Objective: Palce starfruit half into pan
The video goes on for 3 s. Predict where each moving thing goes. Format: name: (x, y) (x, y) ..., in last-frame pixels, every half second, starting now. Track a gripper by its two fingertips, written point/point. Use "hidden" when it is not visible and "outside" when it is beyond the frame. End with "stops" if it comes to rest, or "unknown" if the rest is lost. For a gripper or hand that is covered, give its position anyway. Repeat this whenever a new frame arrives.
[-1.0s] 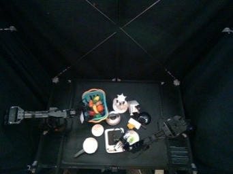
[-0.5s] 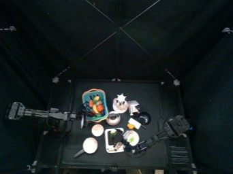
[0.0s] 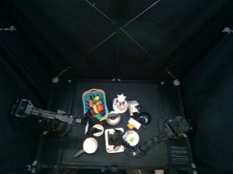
pale green starfruit half: (112, 132) (111, 133) (110, 133) (109, 133) (108, 134) (102, 138) (95, 144)
robot's left gripper: (101, 124)/(100, 132) (107, 126)/(106, 134) (108, 126)/(107, 134) (105, 124)/(105, 132) (106, 125)/(105, 133) (100, 119)/(100, 126) (99, 117)/(100, 124)
robot's right gripper: (110, 136)/(114, 129) (109, 137)/(113, 130) (109, 135)/(112, 130) (109, 136)/(112, 131) (107, 136)/(110, 130) (99, 143)/(102, 137) (91, 148)/(93, 142)

